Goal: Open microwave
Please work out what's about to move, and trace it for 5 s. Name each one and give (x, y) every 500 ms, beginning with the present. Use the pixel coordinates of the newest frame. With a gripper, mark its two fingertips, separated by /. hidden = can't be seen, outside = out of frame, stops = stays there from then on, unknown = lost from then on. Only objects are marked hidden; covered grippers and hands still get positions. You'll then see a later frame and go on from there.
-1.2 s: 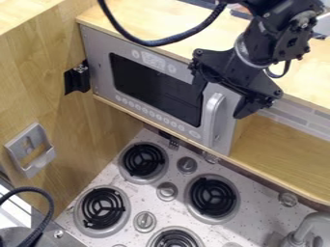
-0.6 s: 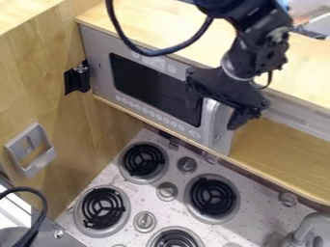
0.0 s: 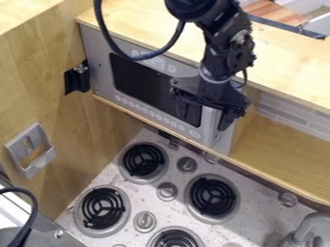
grey microwave door: (159, 92) (159, 92) (159, 92) (159, 92) (158, 94) (152, 100) (144, 106) (145, 106) (145, 106) (145, 106) (147, 105)
black robot gripper: (182, 118)/(221, 130) (181, 116)/(221, 128) (191, 117)/(218, 125) (197, 118)/(216, 124) (193, 122)/(211, 129) (176, 135)/(194, 142) (156, 151)/(173, 157) (146, 147)/(177, 155) (136, 139)/(176, 149) (145, 115)/(188, 127) (174, 99)/(218, 114)

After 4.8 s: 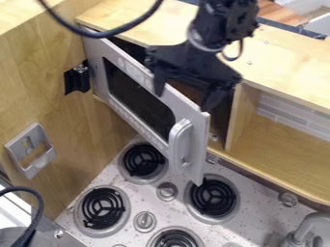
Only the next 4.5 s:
grey microwave door: (147, 105) (147, 105) (147, 105) (140, 110) (127, 120) (108, 128) (86, 134) (70, 136) (67, 136) (69, 136)
black robot gripper: (158, 96)/(204, 110) (198, 103)/(240, 120) (212, 105)/(252, 123) (191, 122)/(231, 136) (161, 135)/(201, 144) (129, 143)/(169, 149) (100, 145)/(140, 149) (81, 143)/(122, 145) (78, 142)/(120, 144) (80, 136)/(122, 139)

